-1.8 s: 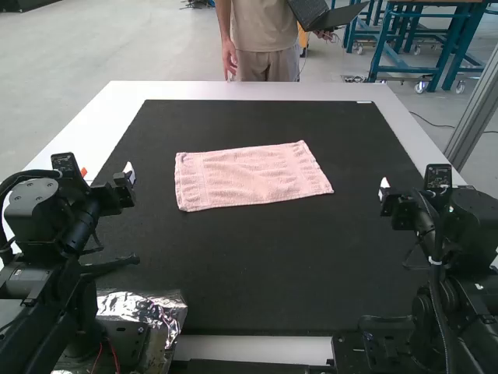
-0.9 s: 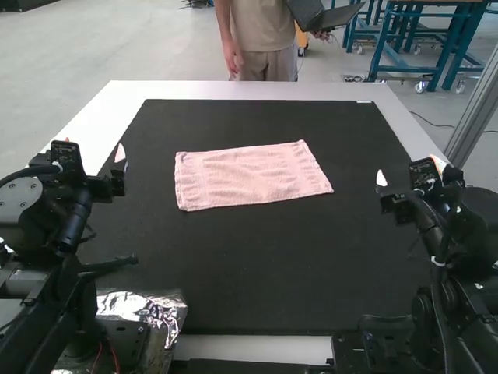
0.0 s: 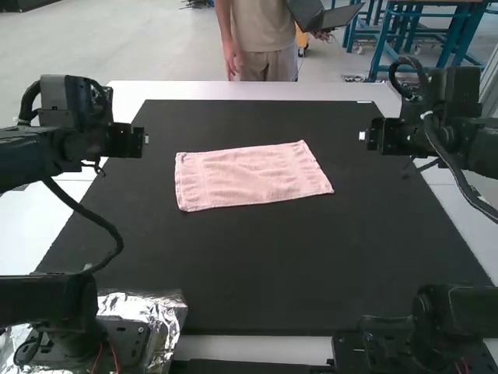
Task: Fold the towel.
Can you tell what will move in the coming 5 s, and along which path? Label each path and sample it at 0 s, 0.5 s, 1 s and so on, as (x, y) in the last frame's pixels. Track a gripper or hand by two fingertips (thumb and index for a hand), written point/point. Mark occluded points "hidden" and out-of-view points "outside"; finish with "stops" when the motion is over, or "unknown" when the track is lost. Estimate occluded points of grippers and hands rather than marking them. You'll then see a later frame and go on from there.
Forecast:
black laptop: (318, 13) (318, 13) (319, 13) (319, 13) (319, 13) (319, 13) (316, 13) (310, 12) (297, 13) (288, 14) (293, 12)
human hand on the left: (239, 66)/(235, 76) (240, 66)/(236, 76) (241, 66)/(237, 75) (243, 65)/(238, 75) (244, 65)/(239, 74) (245, 64)/(241, 74) (244, 64)/(241, 73) (238, 67)/(234, 76) (223, 72)/(218, 80) (210, 71)/(207, 79) (212, 65)/(212, 74)
human hand on the right: (331, 33)/(321, 37) (331, 33)/(321, 37) (332, 33)/(321, 37) (332, 33)/(321, 37) (332, 33)/(321, 37) (332, 33)/(321, 37) (330, 32)/(319, 36) (324, 32)/(314, 35) (311, 34)/(300, 37) (302, 35)/(291, 38) (307, 34)/(296, 37)
robot's left gripper: (101, 135)/(142, 136) (134, 164)/(168, 164) (146, 173)/(177, 172) (152, 170)/(182, 169) (159, 171)/(188, 171) (161, 174)/(189, 174) (178, 171)/(178, 171) (179, 156)/(179, 156) (176, 146)/(176, 146) (172, 154)/(172, 154) (171, 171)/(171, 171)
robot's right gripper: (363, 131)/(401, 127) (331, 155)/(361, 152) (305, 149)/(331, 143) (297, 154)/(320, 147) (293, 152)/(316, 146) (292, 154)/(314, 148) (304, 153)/(304, 153) (307, 150)/(307, 150) (318, 138)/(318, 138) (321, 153)/(321, 153) (321, 171)/(321, 171)

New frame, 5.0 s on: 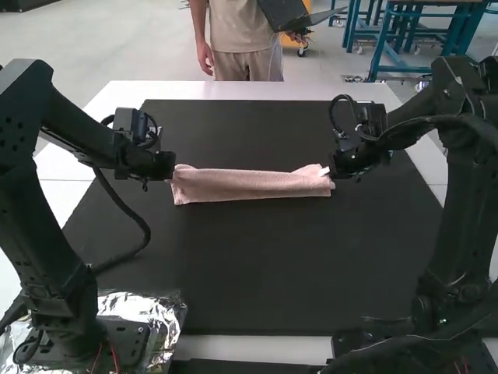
pink towel: (251, 185) (258, 190) (259, 190) (260, 190) (262, 189) (263, 191) (268, 186) (247, 186) (235, 188) (226, 189) (224, 192)
black laptop: (293, 12) (306, 13) (310, 11) (300, 7) (290, 3) (303, 2) (340, 1) (369, 1) (438, 1) (490, 3) hidden
human hand on the left: (212, 65)/(212, 74) (236, 55)/(234, 63) (237, 48)/(235, 57) (227, 49)/(226, 58) (217, 50)/(216, 59) (233, 48)/(232, 55) (275, 44)/(271, 53) (328, 57)/(323, 64) (438, 48)/(434, 56) (456, 57)/(451, 65) (484, 70)/(479, 77)
human hand on the right: (307, 34)/(296, 37) (321, 36)/(311, 38) (322, 34)/(313, 37) (312, 27)/(303, 29) (302, 19)/(293, 22) (310, 17)/(303, 20) (343, 13)/(335, 16) (361, 11)/(353, 13) outside outside outside
robot's left gripper: (171, 171)/(171, 171) (163, 199)/(189, 199) (155, 169)/(185, 167) (155, 166)/(186, 164) (154, 156)/(185, 154) (151, 156)/(182, 153) (149, 151)/(180, 148) (135, 149)/(167, 146) (112, 147)/(145, 143) (109, 146)/(143, 142) (107, 140)/(141, 137)
robot's right gripper: (321, 171)/(321, 171) (313, 188)/(330, 185) (312, 183)/(334, 180) (318, 170)/(341, 165) (322, 178)/(337, 175) (332, 180)/(332, 180) (319, 156)/(319, 156) (260, 154)/(260, 154) (222, 162)/(222, 162) (198, 168)/(198, 168) (193, 155)/(198, 153)

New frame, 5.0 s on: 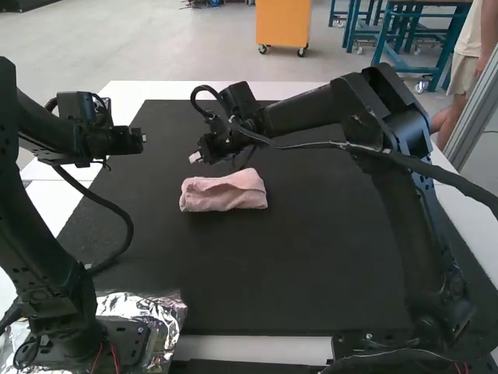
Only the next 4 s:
robot's left gripper: (107, 140)/(141, 137) (114, 137)/(147, 134) (113, 135)/(147, 132) (113, 137)/(147, 135) (108, 80)/(146, 80) (65, 6)/(118, 8) outside (25, 64)/(90, 74) (99, 164)/(142, 168)
robot's right gripper: (193, 155)/(198, 153) (214, 165)/(214, 165) (211, 182)/(211, 182) (211, 189)/(211, 189) (207, 61)/(233, 57) outside outside (433, 93)/outside (399, 165)/(450, 162)

